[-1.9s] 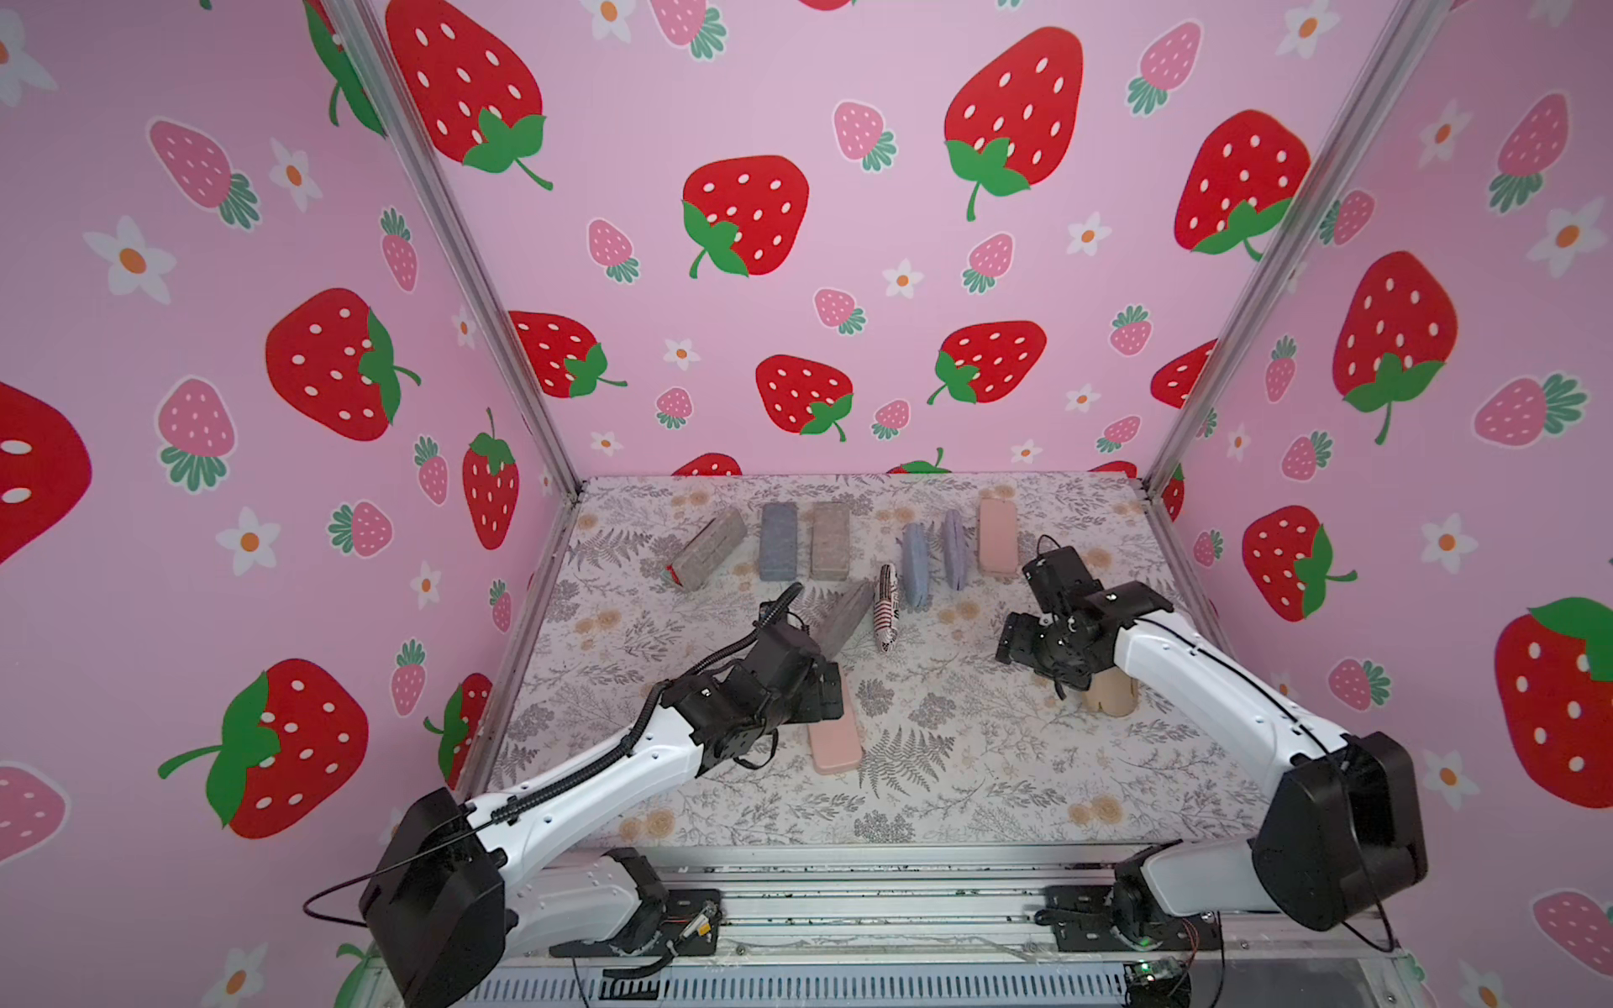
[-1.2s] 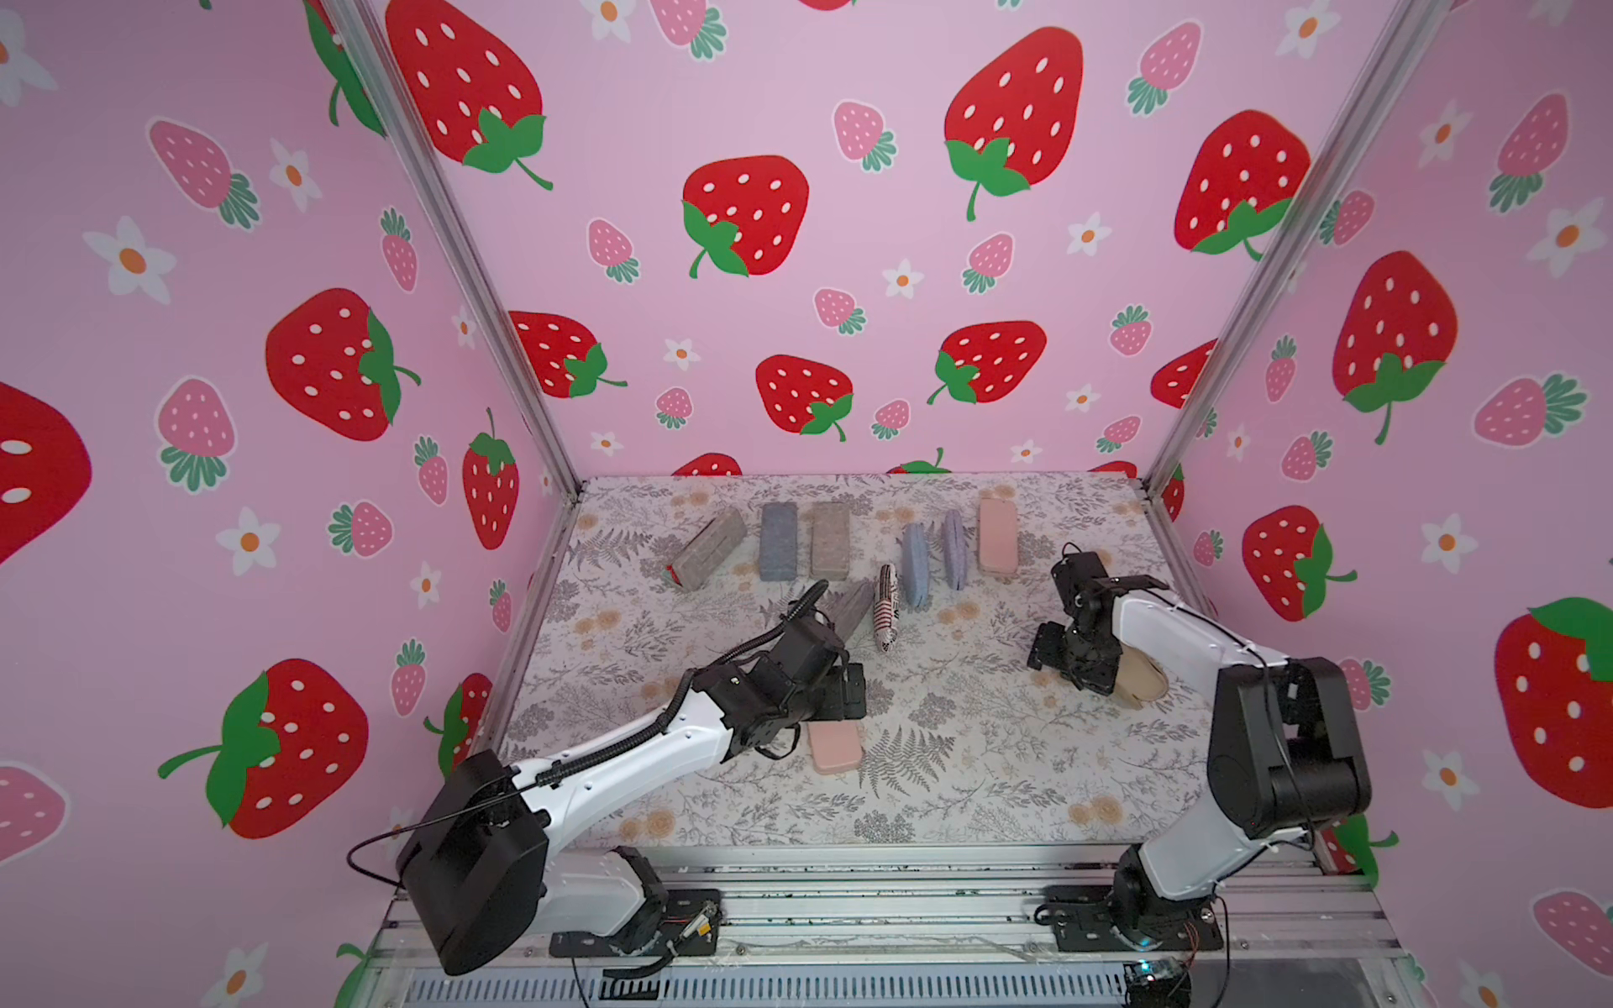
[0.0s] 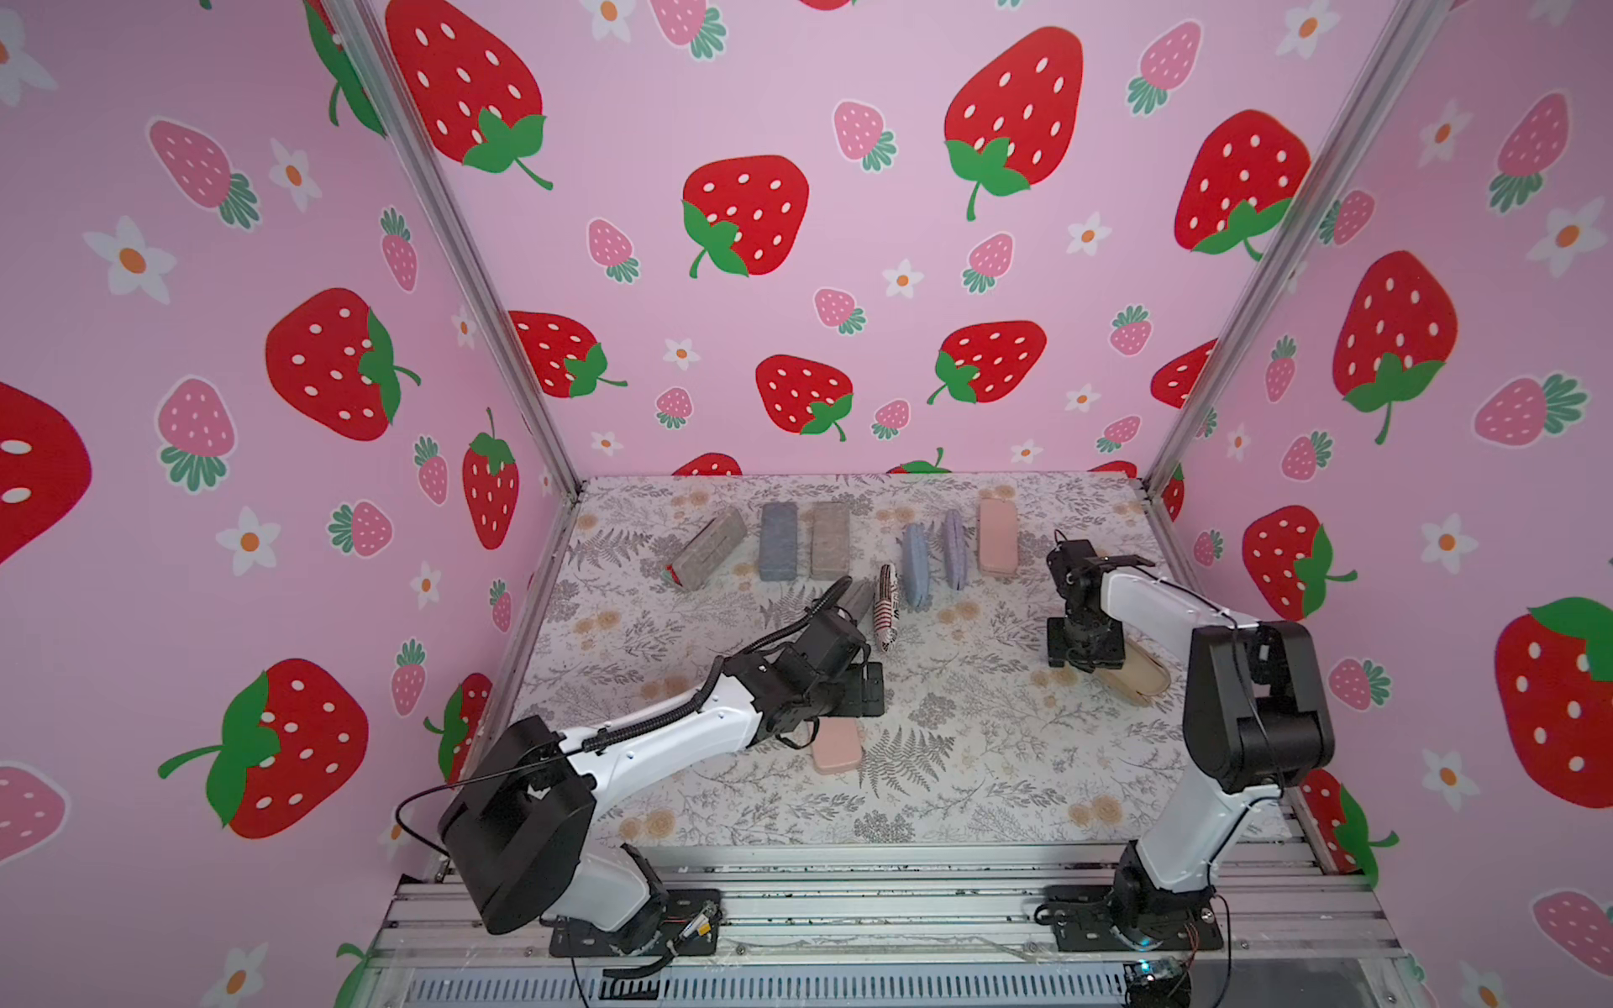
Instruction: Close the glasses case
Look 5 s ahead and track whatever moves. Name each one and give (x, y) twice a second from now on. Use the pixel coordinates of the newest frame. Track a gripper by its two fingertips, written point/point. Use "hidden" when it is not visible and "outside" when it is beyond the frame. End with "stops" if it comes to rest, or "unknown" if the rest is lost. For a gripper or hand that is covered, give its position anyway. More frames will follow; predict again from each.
tan glasses case: (1119, 660) (1096, 680) (1024, 702) (980, 709) (976, 707) stops
left gripper: (839, 708)/(885, 703) (845, 710)/(890, 705) (862, 724)/(904, 724) (875, 731)/(914, 734) (879, 728)/(916, 730) (896, 724)/(927, 726) (925, 723)/(948, 724) (941, 726)/(957, 726) stops
right gripper: (1051, 658)/(1101, 663) (1042, 661)/(1080, 668) (978, 679)/(1009, 685) (939, 684)/(970, 689) (941, 674)/(973, 679) (969, 675)/(997, 681) (1004, 691)/(1022, 698) (997, 701)/(1011, 706) (994, 699)/(1006, 704) (986, 694)/(999, 699) (981, 691)/(997, 698)

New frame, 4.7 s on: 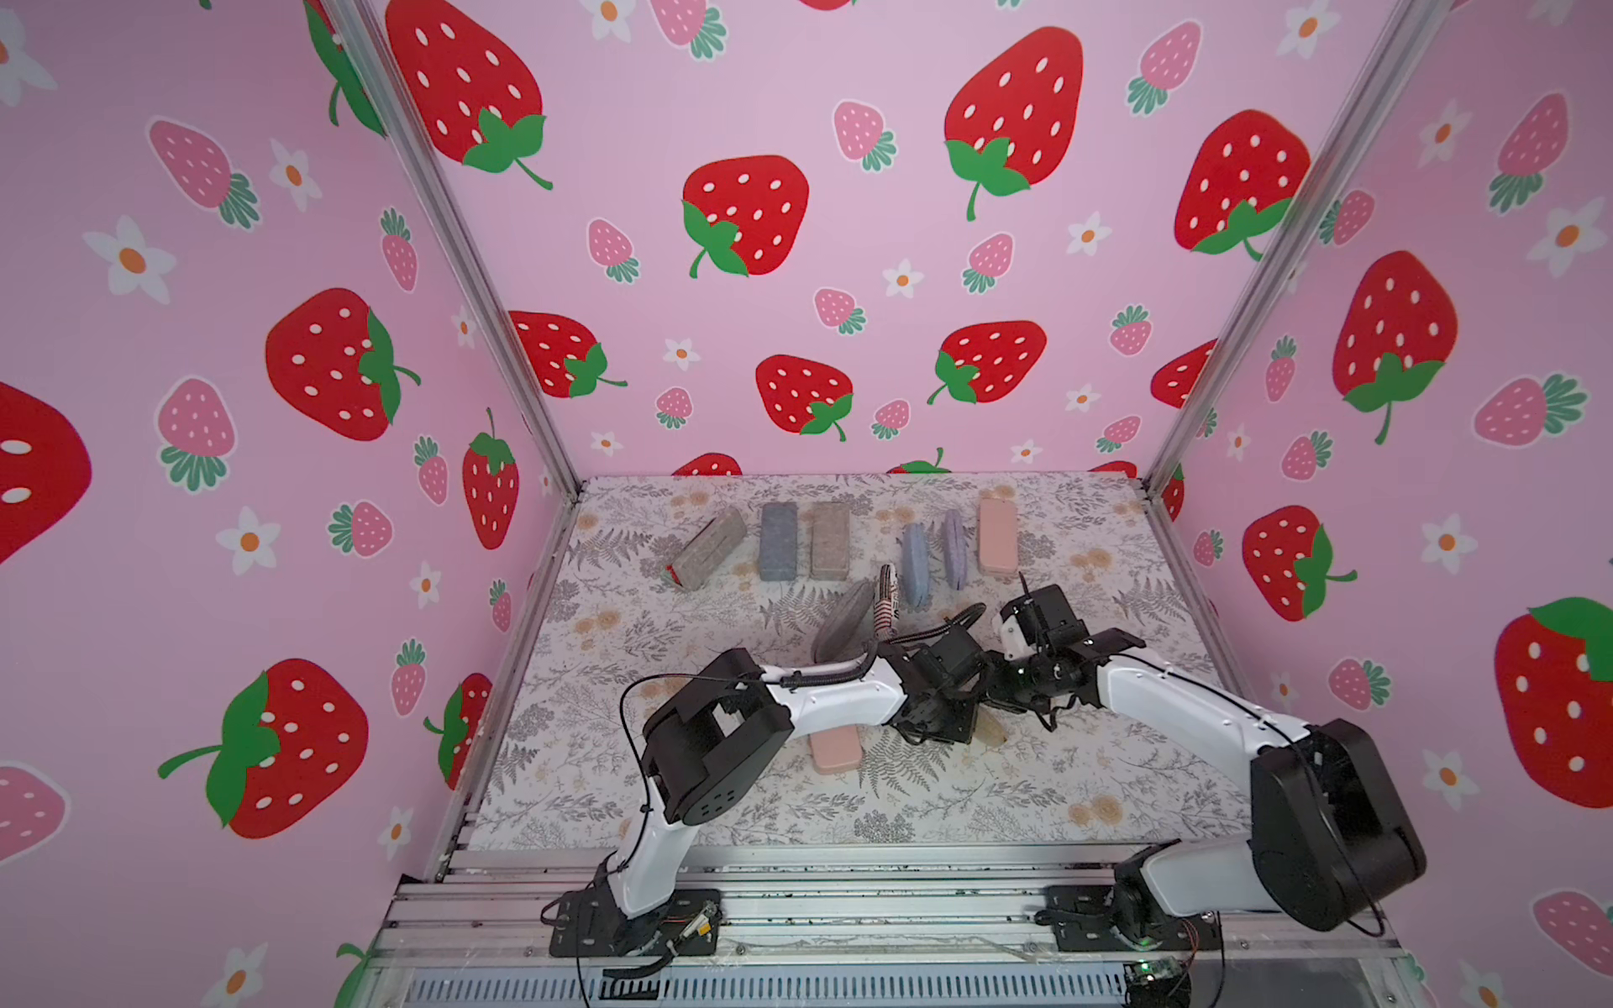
tan glasses case: (970, 703) (965, 706) (963, 706) (958, 690) (950, 663) (946, 644) stops
left gripper: (958, 733)/(970, 733) (948, 718)/(965, 718) (886, 706)/(908, 704) (828, 692)/(850, 688) (770, 679)/(793, 672) (732, 658)/(756, 649) (723, 626)/(750, 616) (706, 584)/(745, 577) (693, 550)/(737, 547) (684, 548)/(725, 545) (681, 550)/(718, 547)
right gripper: (983, 693)/(996, 698) (980, 690)/(998, 698) (957, 698)/(985, 702) (942, 682)/(976, 685) (933, 651)/(968, 655) (929, 626)/(965, 632) (934, 611)/(969, 616) (945, 625)/(980, 632) (945, 645)/(980, 653) stops

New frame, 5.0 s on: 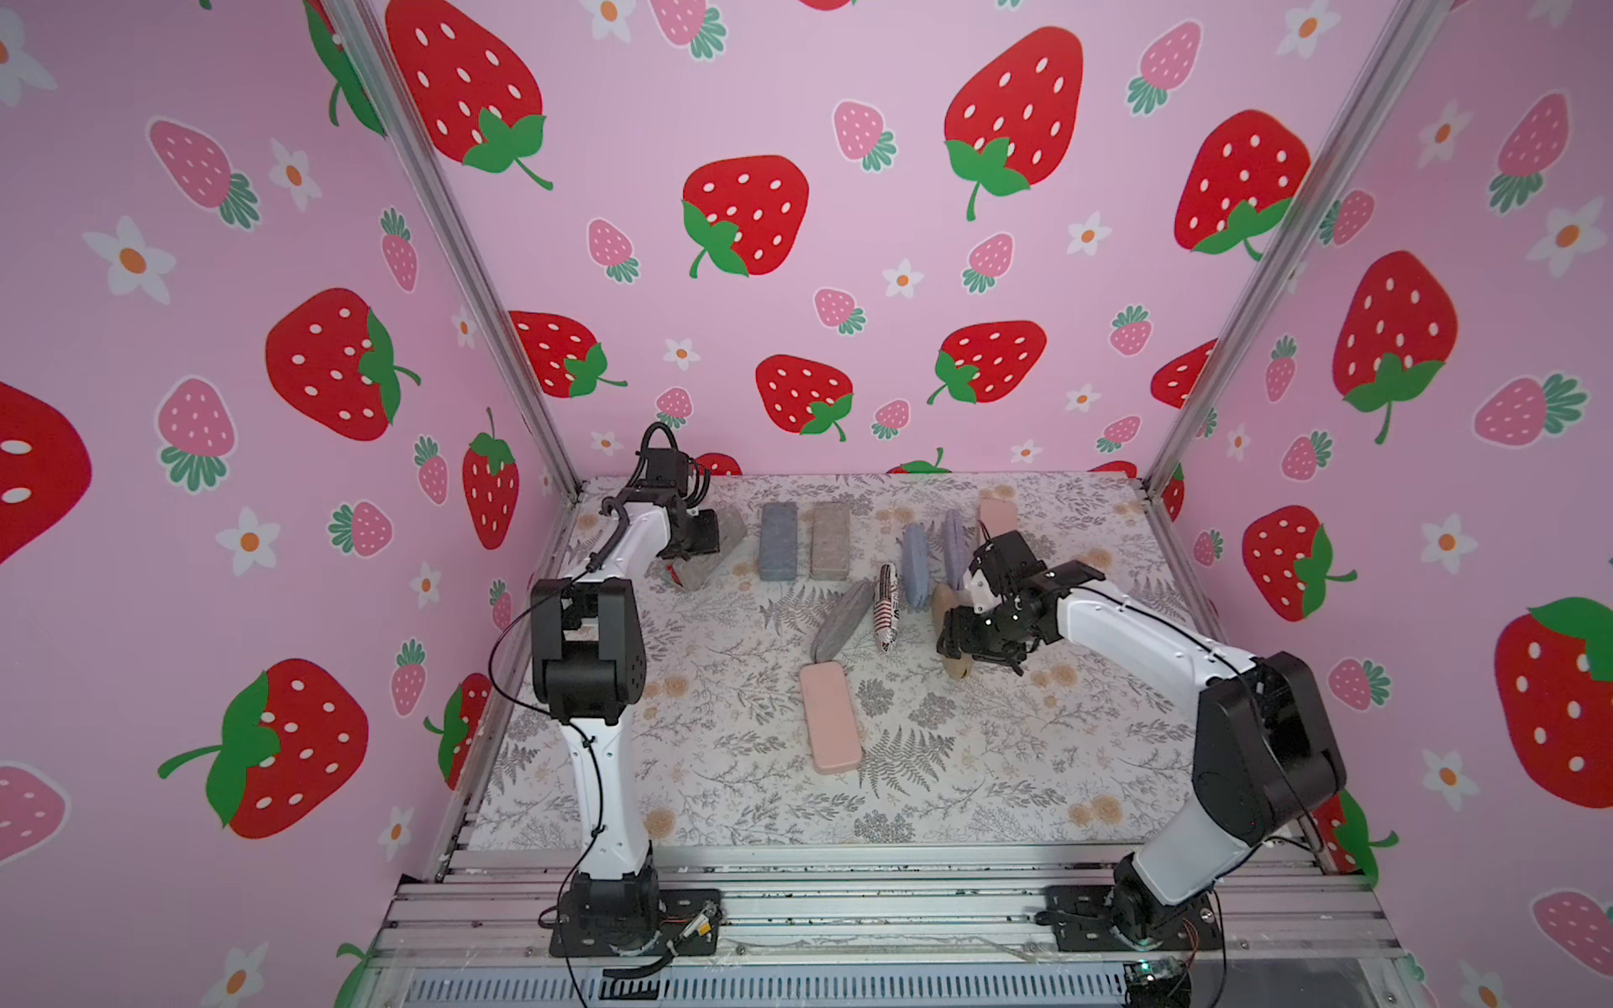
grey case with red glasses: (696, 547) (698, 552) (698, 552) (708, 571) (722, 596) (738, 626) (754, 657) stops
left gripper: (681, 549)/(718, 547) (686, 552)/(721, 549) (688, 552)/(723, 549) (698, 571)/(734, 567) (714, 598)/(750, 593) (735, 632)/(772, 628) (756, 666)/(793, 663) (753, 674)/(787, 671) (743, 672)/(772, 667) (732, 676)/(754, 671) (727, 688)/(743, 681)
right gripper: (938, 648)/(973, 655) (938, 650)/(973, 658) (935, 650)/(970, 658) (935, 659)/(970, 666) (939, 668)/(973, 675) (946, 677)/(979, 684) (953, 686)/(984, 693) (947, 681)/(974, 688) (935, 672)/(958, 677) (904, 660)/(923, 663) (837, 650)/(852, 652)

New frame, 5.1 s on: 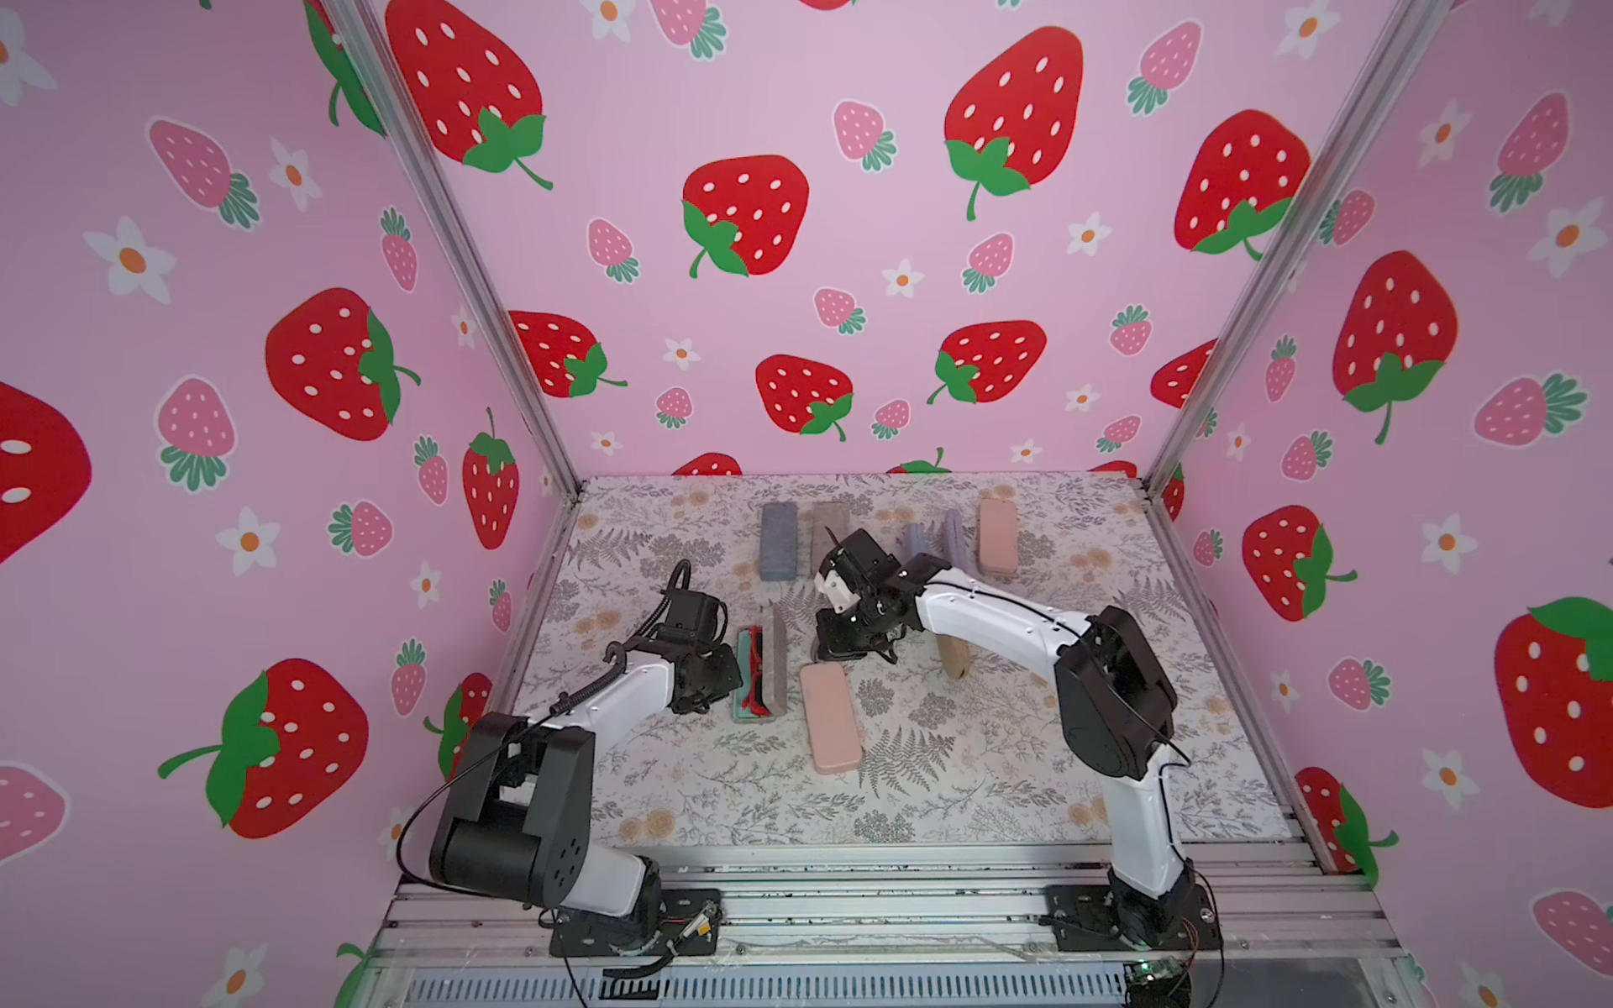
left gripper: (726, 690)/(741, 683) (731, 690)/(743, 683) (732, 686)/(745, 679) (733, 682)/(746, 675) (734, 680)/(747, 672) (735, 678)/(748, 671) (731, 678)/(746, 670) (732, 680)/(755, 671) (742, 684)/(783, 673) stops
right gripper: (819, 648)/(834, 650) (794, 650)/(806, 653) (782, 655)/(795, 658) (771, 661)/(783, 663) (762, 667)/(775, 670) (756, 675)/(769, 677) (762, 677)/(776, 679) (780, 675)/(798, 680) (811, 680)/(834, 689) (840, 694)/(860, 705) (842, 703)/(859, 716)

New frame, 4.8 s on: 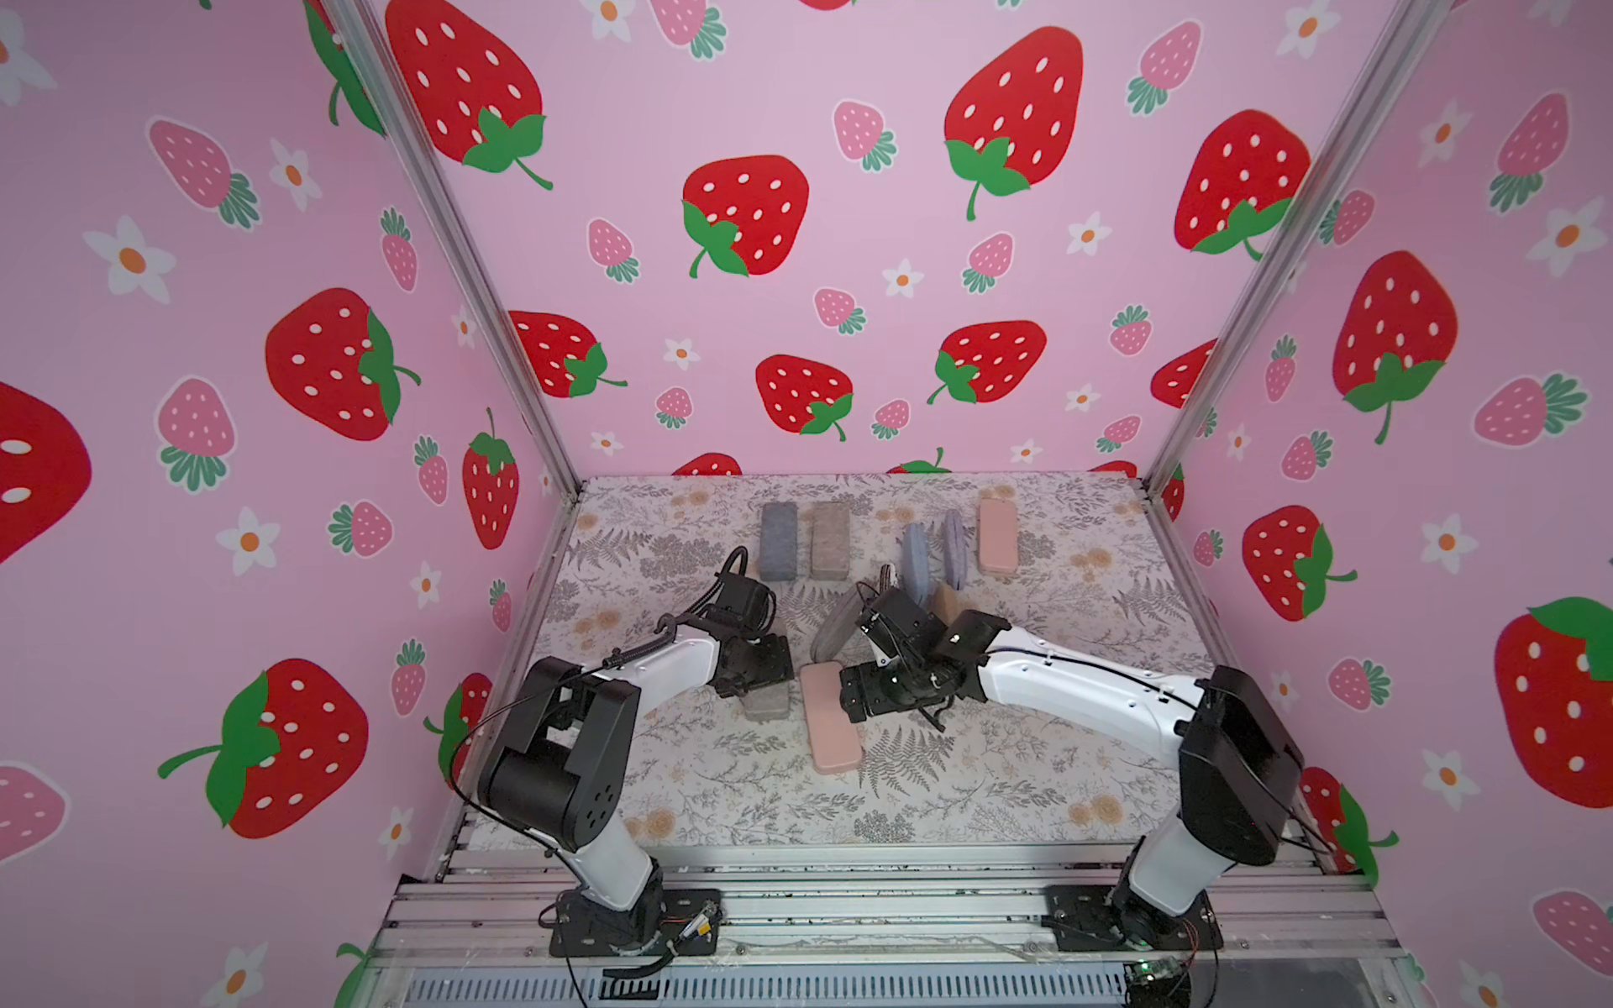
grey case with red glasses: (766, 668) (764, 692) (767, 727) stops
left gripper: (741, 683)/(791, 673) (739, 708)/(787, 700) (744, 744)/(793, 737) (750, 738)/(800, 732) (755, 734)/(808, 727) (750, 723)/(799, 716) (740, 723)/(786, 715) (737, 722)/(782, 714) (744, 689)/(790, 682) (758, 596)/(805, 590) (759, 550)/(810, 546)

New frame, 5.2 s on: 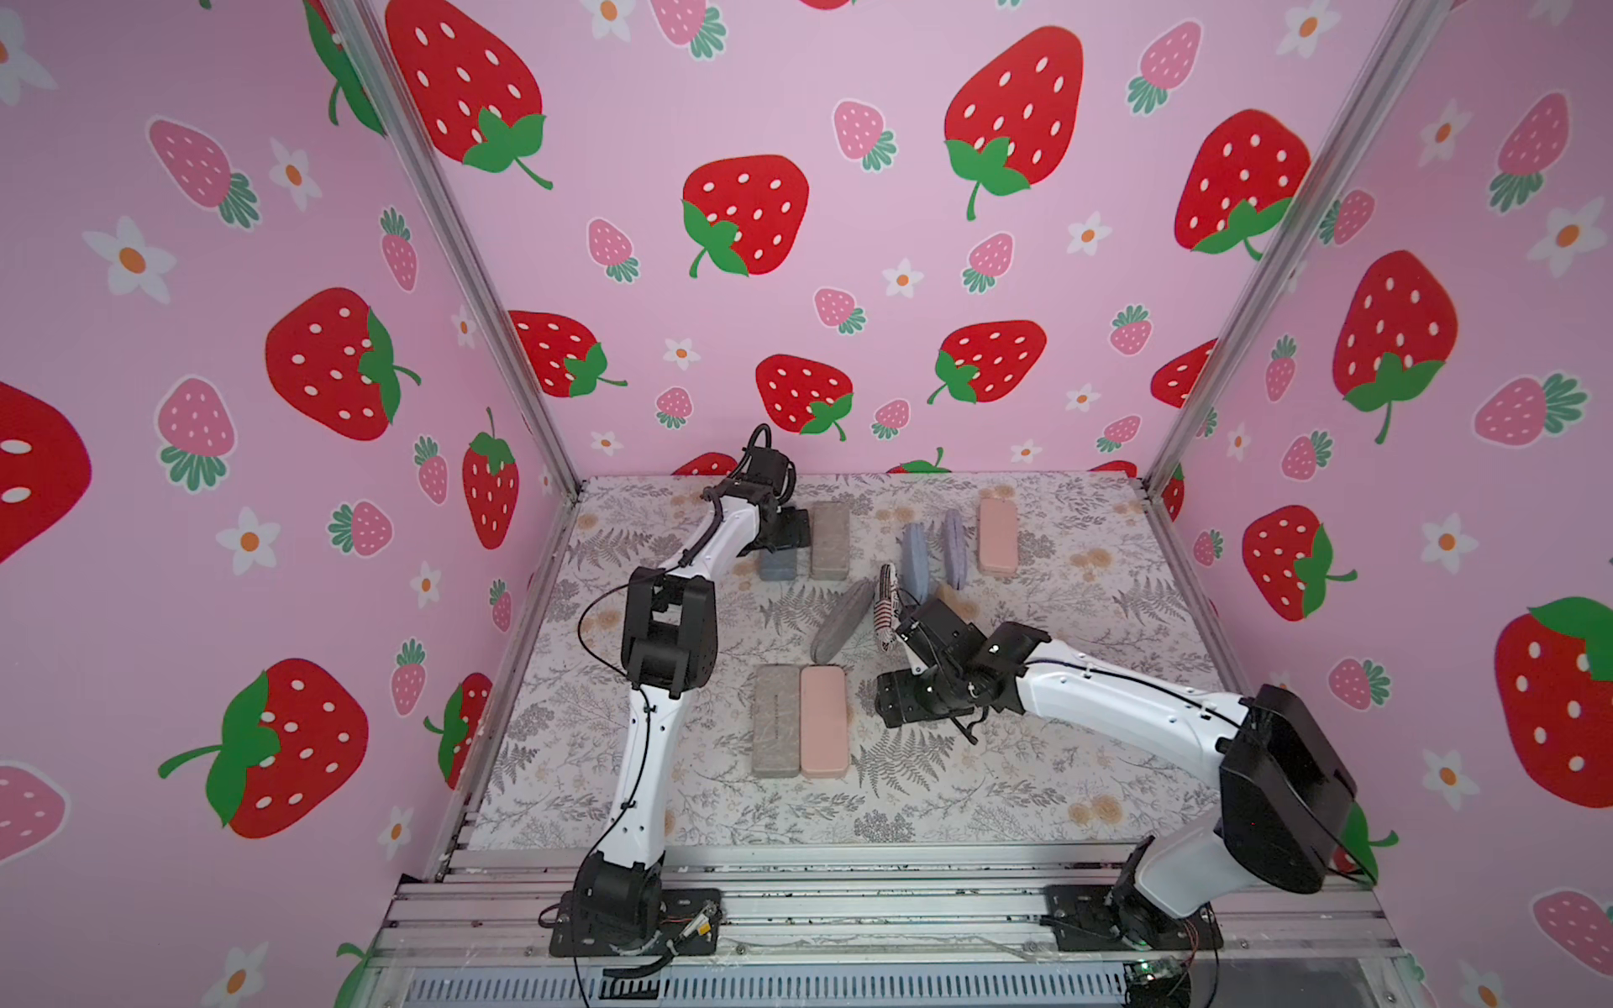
blue-grey glasses case: (779, 539) (779, 542) (759, 572) (740, 628) (731, 683) (726, 717) (726, 722) stops
left gripper: (759, 542)/(812, 539) (756, 547)/(801, 544) (736, 577)/(781, 575) (717, 639)/(765, 636) (708, 700)/(756, 695) (703, 738)/(750, 733) stops
right gripper: (880, 711)/(897, 723) (880, 708)/(897, 721) (872, 708)/(892, 721) (878, 713)/(898, 726) (885, 716)/(907, 731) (888, 719)/(911, 734) (884, 720)/(906, 737) (873, 689)/(894, 706) (857, 637)/(877, 652) (841, 585)/(859, 599) (839, 557)/(857, 570)

